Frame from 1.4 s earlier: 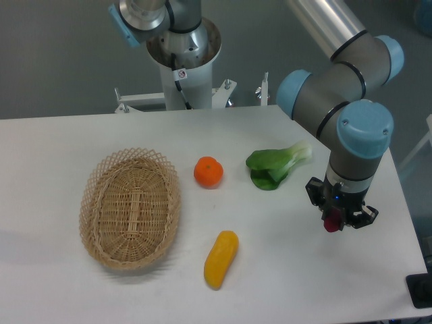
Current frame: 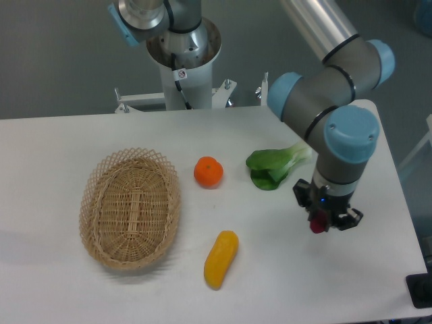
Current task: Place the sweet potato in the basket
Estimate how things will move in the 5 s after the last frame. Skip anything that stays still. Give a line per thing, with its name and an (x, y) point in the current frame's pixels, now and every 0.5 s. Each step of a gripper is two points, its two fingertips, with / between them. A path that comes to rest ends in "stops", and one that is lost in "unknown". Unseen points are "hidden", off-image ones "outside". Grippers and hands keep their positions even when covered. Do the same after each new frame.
purple sweet potato: (323, 214) (278, 229) (223, 227) (160, 213) (147, 201) (143, 202) stops
gripper: (323, 222)/(321, 221) (276, 238)/(275, 237) (217, 238)/(216, 237) (152, 224)/(151, 223) (136, 206)/(134, 204) (142, 214)/(130, 200) (161, 221)/(134, 198) (222, 218)/(191, 199) (278, 219)/(243, 199) (326, 236)/(288, 214) (349, 233)/(311, 211)

